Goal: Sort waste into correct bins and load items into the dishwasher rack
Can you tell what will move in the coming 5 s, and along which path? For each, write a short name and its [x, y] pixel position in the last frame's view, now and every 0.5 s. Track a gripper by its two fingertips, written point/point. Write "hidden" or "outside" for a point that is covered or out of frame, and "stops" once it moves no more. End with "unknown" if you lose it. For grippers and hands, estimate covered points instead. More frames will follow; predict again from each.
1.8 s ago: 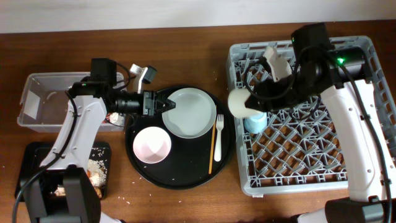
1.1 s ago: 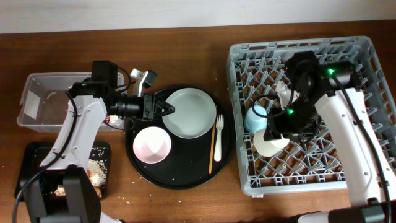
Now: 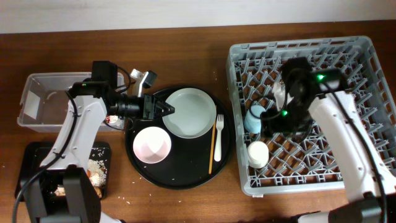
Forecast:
pink bowl: [152, 145] [152, 145] [152, 145] [152, 145] [152, 145] [152, 145] [152, 145] [155, 144] [158, 147] [179, 134] [190, 139]
robot's left gripper: [169, 110]/[174, 110] [121, 126]/[141, 122] [120, 155]/[132, 151] [133, 148]/[143, 145] [131, 151]/[140, 149] [132, 153]/[140, 151] [135, 152]/[142, 150] [137, 150]/[145, 148] [141, 150]/[141, 150] [160, 134]/[160, 134] [171, 139]/[171, 139]
robot's right gripper: [262, 136]/[286, 136] [255, 132]/[285, 130] [255, 133]/[285, 130] [255, 133]/[285, 130] [255, 133]/[285, 131] [255, 133]/[285, 131] [255, 133]/[285, 131] [255, 133]/[285, 131] [255, 133]/[286, 130] [255, 125]/[272, 124] [210, 130]/[222, 126]

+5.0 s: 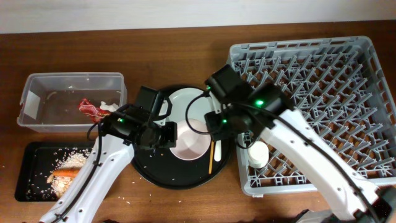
pink bowl: [190, 139] [192, 135] [195, 130] [197, 125] [249, 62] [274, 60] [288, 60] [294, 60] [296, 63] [281, 74] [278, 77]
robot's left gripper: [171, 139]/[171, 139] [173, 134]/[173, 134] [172, 133]/[176, 133] [159, 120]/[169, 118] [131, 108]/[164, 104] stops
robot's right gripper: [210, 130]/[222, 126] [207, 135]/[215, 132] [210, 132]/[211, 132] [217, 123]/[217, 123] [271, 59]/[271, 59] [301, 49]/[301, 49] [291, 58]/[291, 58] [311, 47]/[312, 47] [295, 57]/[297, 55] [274, 64]/[291, 56] [275, 75]/[276, 75]

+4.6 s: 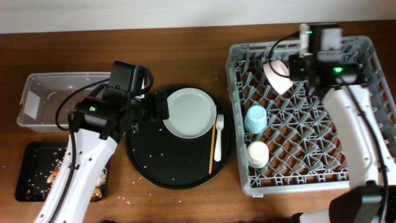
pale grey plate: [189, 113] [189, 113] [189, 113] [189, 113] [188, 113] [183, 114] [178, 117] [223, 84] [325, 96] [320, 109] [309, 112]
robot's left gripper: [130, 108]/[164, 104] [130, 108]/[164, 104] [127, 104]/[161, 99] [82, 115]/[115, 100] stops
robot's right gripper: [301, 61]/[306, 60] [280, 72]/[282, 72] [233, 108]/[243, 107] [203, 107]/[215, 104] [204, 111]/[217, 106] [198, 115]/[211, 111] [204, 115]/[205, 114] [214, 91]/[214, 91] [380, 77]/[380, 77] [341, 97]/[341, 97] [321, 99]/[341, 93]

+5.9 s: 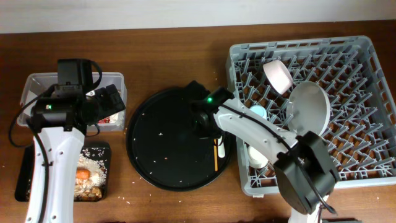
wooden chopstick: [215, 137] [215, 137] [241, 122] [273, 125] [286, 128] [283, 130] stops
robot's right gripper: [208, 134]/[210, 134] [212, 129]/[218, 130] [207, 124]/[207, 124] [288, 113]/[288, 113] [283, 120]/[284, 120] [279, 116]/[286, 115] [216, 122]/[217, 122] [219, 127]/[225, 127] [216, 135]/[226, 135] [214, 133]/[224, 132] [222, 134]/[223, 134]

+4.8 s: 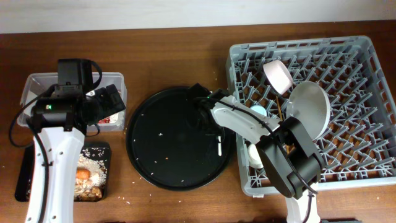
white plastic fork: [220, 133] [217, 123] [275, 116] [281, 128] stops
robot's left gripper: [82, 115]/[115, 100] [82, 115]/[115, 100] [82, 115]/[115, 100] [82, 115]/[115, 100] [82, 115]/[115, 100] [82, 115]/[115, 100] [82, 114]/[115, 100] [82, 114]/[115, 100] [82, 114]/[115, 100] [81, 115]/[115, 100] [80, 174]/[111, 159]
robot's right gripper: [220, 131]/[220, 131] [216, 120]/[216, 119] [281, 121]/[281, 121] [280, 121]/[289, 120] [257, 99]/[287, 95] [263, 94]/[295, 89] [311, 158]/[358, 147] [272, 136]/[302, 133] stops

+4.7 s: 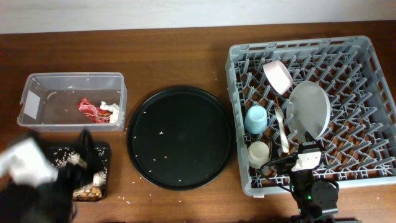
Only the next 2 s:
robot's left gripper: [49, 140]/[89, 121] [89, 145]/[117, 136] [99, 142]/[133, 141] stops

